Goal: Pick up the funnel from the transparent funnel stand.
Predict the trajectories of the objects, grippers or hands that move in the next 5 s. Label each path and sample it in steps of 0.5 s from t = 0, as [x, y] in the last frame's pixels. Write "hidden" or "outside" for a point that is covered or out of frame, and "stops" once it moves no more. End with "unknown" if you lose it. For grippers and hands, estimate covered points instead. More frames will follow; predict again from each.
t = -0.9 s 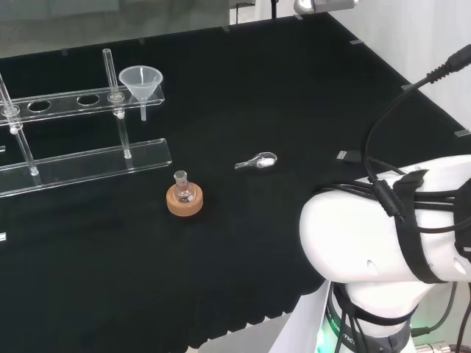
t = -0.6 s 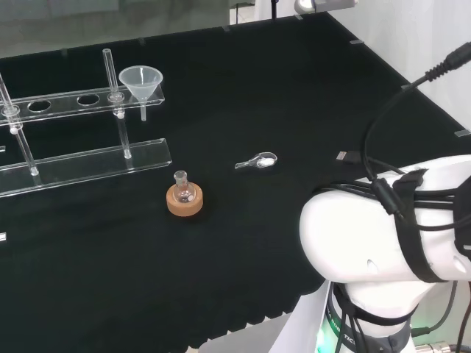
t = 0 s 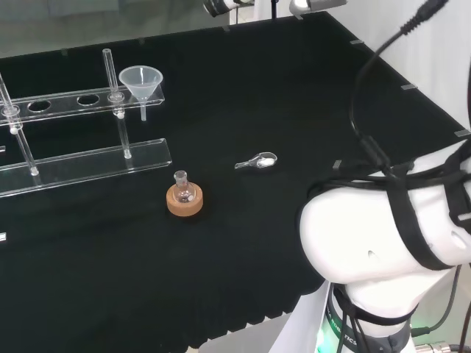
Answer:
robot's hand: outside outside outside [160, 7] [146, 31] [124, 44] [101, 60] [128, 65] [123, 65] [123, 69] [123, 79]

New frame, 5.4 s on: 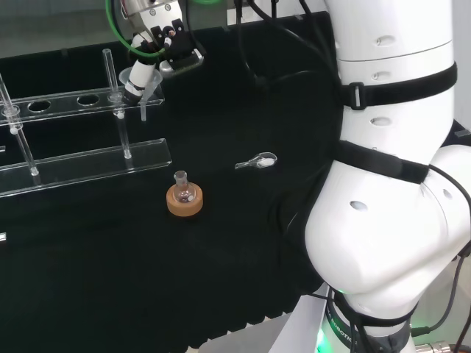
translucent plastic funnel: [141, 85] [141, 85] [141, 85] [141, 85] [141, 85] [140, 81] [138, 76] [139, 60] [141, 46] [141, 33] [141, 28]
robot's hand: [124, 78] [134, 80] [135, 79] [134, 82] [135, 83] [136, 83] [128, 79] [128, 65] [132, 50] [137, 36] [147, 36]

